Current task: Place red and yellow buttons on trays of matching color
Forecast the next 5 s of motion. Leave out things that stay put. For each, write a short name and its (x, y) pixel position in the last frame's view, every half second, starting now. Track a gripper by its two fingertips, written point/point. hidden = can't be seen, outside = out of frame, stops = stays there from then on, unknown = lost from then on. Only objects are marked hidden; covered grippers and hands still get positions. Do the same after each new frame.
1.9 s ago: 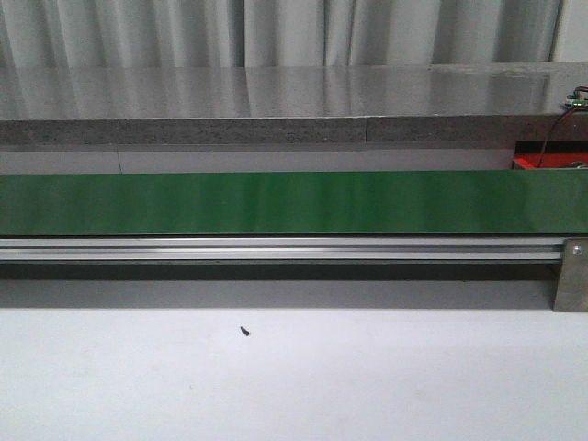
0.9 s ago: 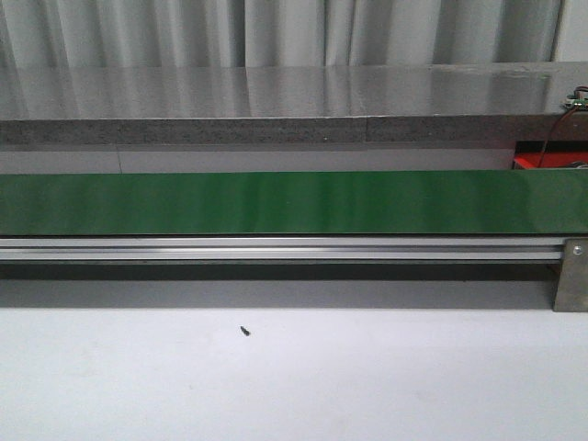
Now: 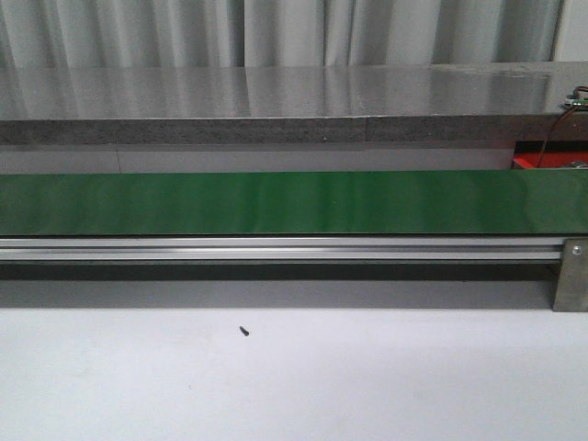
yellow push button: hidden hidden hidden hidden hidden (8, 171) (24, 169) (52, 168) (83, 168) (111, 168) (141, 167)

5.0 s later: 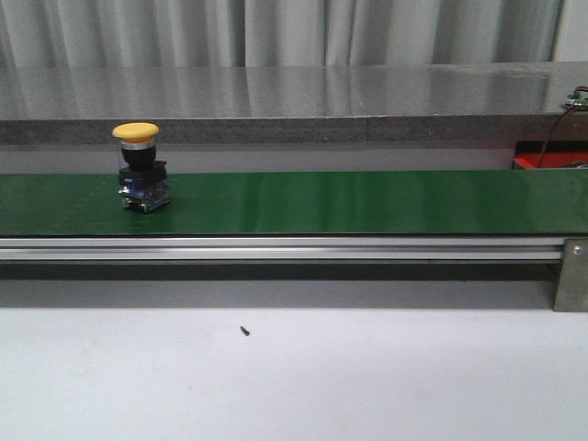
yellow push button: (141, 167) (170, 167) (201, 167) (232, 167) (264, 167) (293, 167) (323, 166) (355, 166) (385, 166) (415, 165) (448, 165)
red push button: hidden hidden hidden hidden (2, 191) (15, 181) (31, 173) (63, 172) (92, 172) (121, 171) (153, 171)
robot's right gripper: outside outside outside outside outside outside outside outside outside (561, 83)/outside (473, 123)/(525, 123)

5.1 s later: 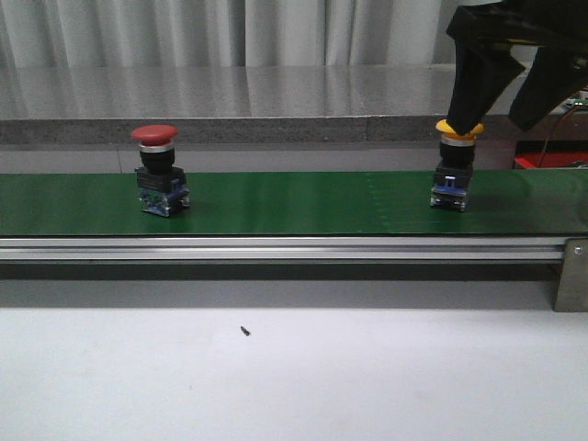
yellow push button: (455, 165) (497, 155) (548, 138) hidden hidden hidden hidden hidden hidden hidden hidden
red push button: (160, 171) (189, 171) (220, 171) (248, 171) (283, 170) (319, 170) (351, 170) (382, 169) (413, 169) (443, 169) (465, 162)
robot's right gripper: (470, 128)/(521, 127) (463, 160)/(498, 158) (532, 128)/(567, 128) outside outside outside outside (544, 115)/outside (472, 145)/(519, 140) (448, 156)/(493, 151) (457, 172)/(486, 167)

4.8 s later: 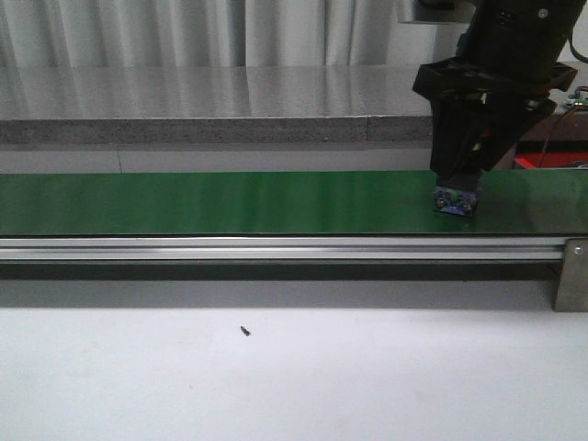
red push button: (460, 169) (471, 151) hidden hidden hidden hidden hidden hidden hidden hidden hidden
robot's right gripper: (449, 173)/(485, 168) (467, 152)/(496, 148) outside outside outside outside (574, 18)/outside outside outside outside outside

